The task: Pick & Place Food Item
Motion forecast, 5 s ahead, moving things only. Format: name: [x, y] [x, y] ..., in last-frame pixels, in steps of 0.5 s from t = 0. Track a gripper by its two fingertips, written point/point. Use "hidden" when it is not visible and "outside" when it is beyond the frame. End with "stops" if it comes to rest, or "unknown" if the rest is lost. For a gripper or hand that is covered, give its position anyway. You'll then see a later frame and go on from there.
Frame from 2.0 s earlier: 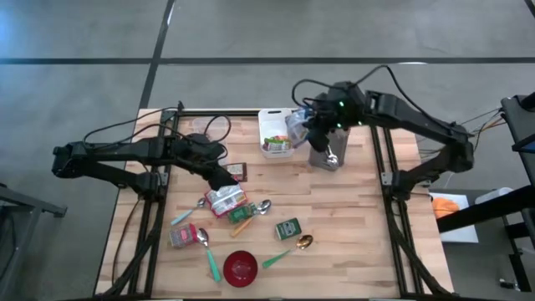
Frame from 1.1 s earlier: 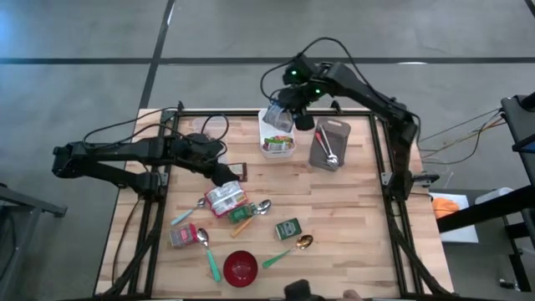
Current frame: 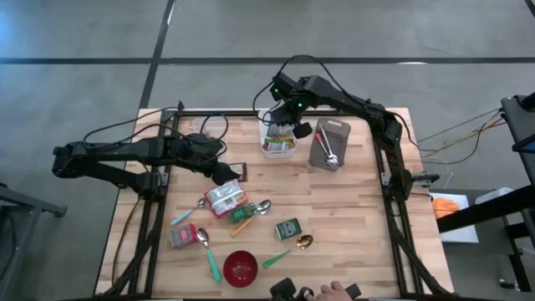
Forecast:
robot's left gripper: [231, 170]/[239, 176] [231, 170]/[239, 176] [231, 170]/[239, 176] [231, 170]/[239, 176] [231, 170]/[239, 176] [231, 170]/[239, 176] [231, 171]/[239, 176] [231, 171]/[239, 176] [229, 172]/[238, 178] [221, 175]/[230, 183] [225, 166]/[231, 181]
robot's right gripper: [283, 122]/[283, 122] [278, 127]/[278, 127] [275, 126]/[275, 126] [275, 133]/[275, 133] [270, 124]/[270, 124] [277, 133]/[277, 133] [279, 135]/[279, 135] [281, 140]/[281, 133] [282, 139]/[283, 128] [286, 140]/[289, 128] [298, 147]/[301, 135]

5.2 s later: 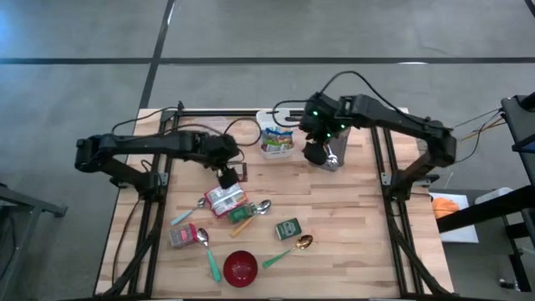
brown spice container: [232, 172] [232, 172] [232, 172] [232, 172] [231, 173] [229, 174] [220, 180] stops
small spoon with light blue handle: [189, 212] [189, 212] [189, 212] [189, 212] [189, 212] [189, 212] [180, 219] stops
robot's left gripper: [229, 159]/[237, 173] [238, 158]/[241, 173] [240, 158]/[241, 172] [242, 162]/[242, 175] [242, 165]/[242, 175] [239, 174]/[239, 180] [237, 179]/[236, 186] [235, 176]/[235, 183] [233, 176]/[234, 183] [235, 174]/[238, 180] [231, 175]/[228, 182]
robot's right gripper: [302, 152]/[306, 141] [312, 165]/[315, 154] [316, 179]/[320, 167] [317, 187]/[321, 175] stops

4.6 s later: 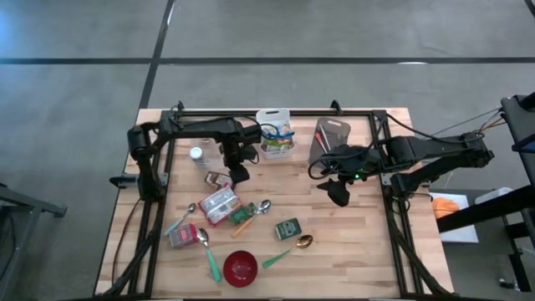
brown spice container: [220, 180] [220, 180] [220, 180] [221, 181] [223, 181] [227, 177] [241, 161] [255, 145] [263, 137] [267, 138] [267, 140]
robot's left gripper: [234, 174]/[237, 180] [228, 174]/[226, 181] [227, 173]/[224, 184] [227, 175]/[219, 187] [226, 179]/[224, 182] [230, 180]/[230, 180] [233, 171]/[233, 171] [252, 142]/[252, 142] [262, 131]/[262, 131] [266, 134]/[266, 134] [266, 135]/[266, 135]
robot's right gripper: [317, 187]/[321, 175] [317, 188]/[321, 175] [317, 188]/[321, 175] [317, 188]/[321, 176] [317, 188]/[321, 176] [317, 187]/[321, 175] [308, 178]/[312, 167] [281, 163]/[288, 155] [272, 142]/[282, 135] [265, 138]/[276, 130] [270, 131]/[271, 130]

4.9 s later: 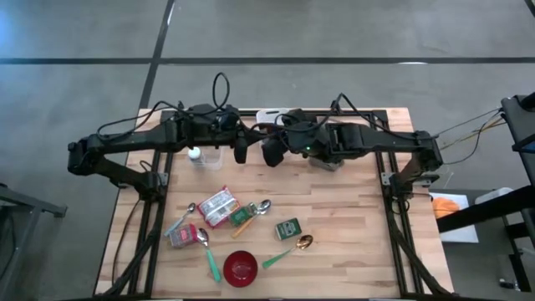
brown spice container: [267, 140] [267, 144] [267, 148] [270, 164] [270, 168] [270, 169] [269, 167] [268, 168] [260, 162] [237, 143] [215, 134]
robot's left gripper: [266, 135]/[266, 135] [267, 135]/[267, 135] [267, 134]/[268, 142] [263, 152]/[259, 167] [259, 159]/[255, 171] [266, 162]/[263, 173] [264, 166]/[264, 167] [262, 158]/[262, 158] [256, 154]/[256, 154] [229, 136]/[229, 136] [210, 135]/[210, 135]
robot's right gripper: [269, 130]/[272, 128] [270, 132]/[270, 132] [268, 142]/[268, 142] [270, 163]/[270, 163] [269, 168]/[269, 168] [269, 167]/[269, 167] [269, 167]/[269, 167] [266, 166]/[266, 166] [267, 174]/[270, 161] [280, 165]/[287, 150] [290, 168]/[297, 152]

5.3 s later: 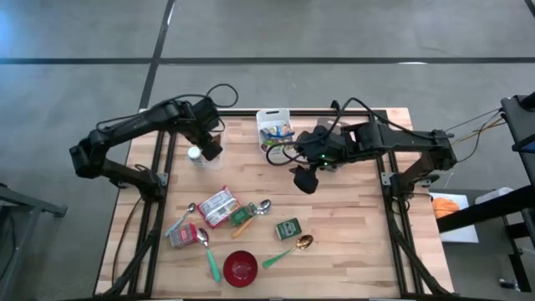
brown spice container: [211, 139] [211, 144] [211, 148] [211, 152] [211, 153] [211, 154] hidden hidden hidden hidden [212, 156]
robot's left gripper: [209, 143]/[209, 143] [210, 152]/[210, 152] [213, 158]/[213, 158] [212, 156]/[212, 156] [211, 157]/[211, 157] [211, 159]/[211, 159] [210, 153]/[215, 158] [205, 150]/[213, 158] [215, 161]/[220, 169] [226, 180]/[229, 190] [231, 199]/[235, 209]
robot's right gripper: [290, 170]/[297, 154] [290, 170]/[297, 154] [290, 170]/[297, 154] [290, 171]/[297, 154] [290, 171]/[297, 154] [290, 171]/[297, 155] [290, 171]/[297, 155] [290, 171]/[297, 155] [282, 178]/[291, 165] [285, 189]/[295, 178] [286, 190]/[298, 181]

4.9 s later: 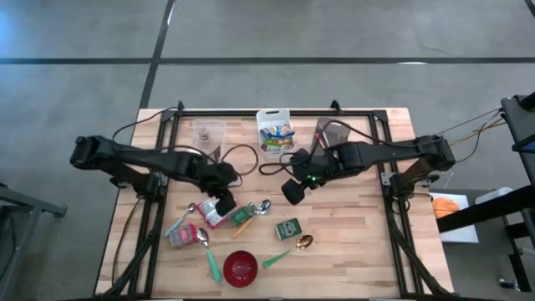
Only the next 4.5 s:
green spice jar: [242, 214] [242, 214] [242, 214] hidden hidden hidden [266, 179] [269, 176] [275, 171] [280, 166]
robot's left gripper: [230, 195]/[235, 204] [235, 209]/[241, 218] [240, 213]/[246, 223] [240, 213]/[245, 224] [237, 214]/[241, 224] [239, 215]/[242, 224] [259, 194]/[262, 203] [274, 174]/[274, 183] [275, 166]/[274, 176] [288, 168]/[287, 179]
robot's right gripper: [285, 190]/[297, 180] [294, 195]/[305, 184] [302, 198]/[312, 184] [304, 202]/[314, 188] [304, 202]/[314, 188] [304, 202]/[314, 188] [299, 199]/[307, 185] [289, 181]/[297, 166] [282, 175]/[289, 160] [279, 169]/[285, 155]

